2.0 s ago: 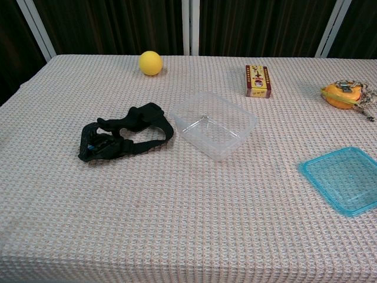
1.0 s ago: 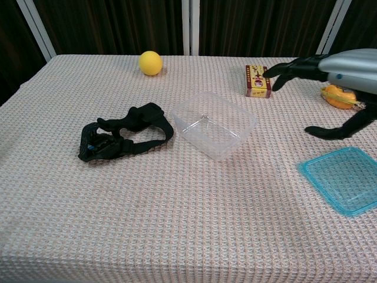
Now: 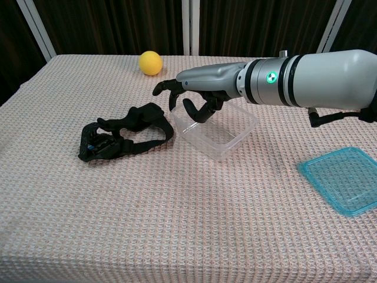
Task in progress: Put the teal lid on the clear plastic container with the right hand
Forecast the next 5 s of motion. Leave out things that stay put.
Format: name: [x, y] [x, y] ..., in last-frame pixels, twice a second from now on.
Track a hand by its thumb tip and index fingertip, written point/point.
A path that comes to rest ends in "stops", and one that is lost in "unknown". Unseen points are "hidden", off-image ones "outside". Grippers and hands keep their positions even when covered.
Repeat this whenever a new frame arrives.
clear plastic container: [213, 125] [245, 130] [251, 131] [246, 123] [245, 121] [245, 121] [245, 121] [245, 121] [245, 121] [235, 110] [237, 111]
teal plastic lid: [346, 180] [346, 180] [346, 180] [346, 180] [346, 180] [346, 180] [345, 179] [343, 175] [315, 175] [282, 141] [287, 114]
silver and black robot hand: [184, 100]/[171, 110] [219, 130]/[198, 116] [263, 153]/[223, 97] [280, 141]/[244, 78] [327, 163]/[284, 102] [376, 194]/[324, 135] [375, 203]/[319, 142] [367, 202]/[315, 144] [336, 201]/[284, 147] [298, 166]/[259, 116] [307, 139]/[260, 88]

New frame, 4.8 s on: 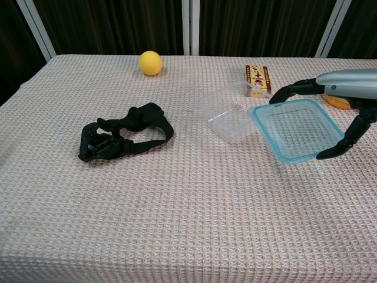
teal plastic lid: [297, 130] [272, 89] [251, 93] [240, 97] [241, 99] [238, 100] stops
silver and black robot hand: [317, 157]/[270, 103] [291, 112]/[245, 67] [269, 113]/[225, 75] [258, 115]/[214, 80] [259, 117]/[215, 83] [257, 119]/[214, 85] [256, 121]/[219, 85] [260, 120]/[215, 83] [269, 120]/[221, 80] [274, 123]/[226, 81] [272, 128]/[226, 86]

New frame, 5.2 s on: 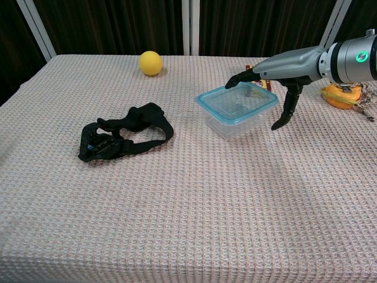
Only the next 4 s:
silver and black robot hand: [272, 129]/[226, 87] [285, 124]/[233, 74] [299, 137]/[258, 94] [298, 141]/[260, 99] [281, 138]/[240, 95] [242, 146]/[197, 100] [252, 137]/[202, 86] [267, 120]/[220, 62] outside

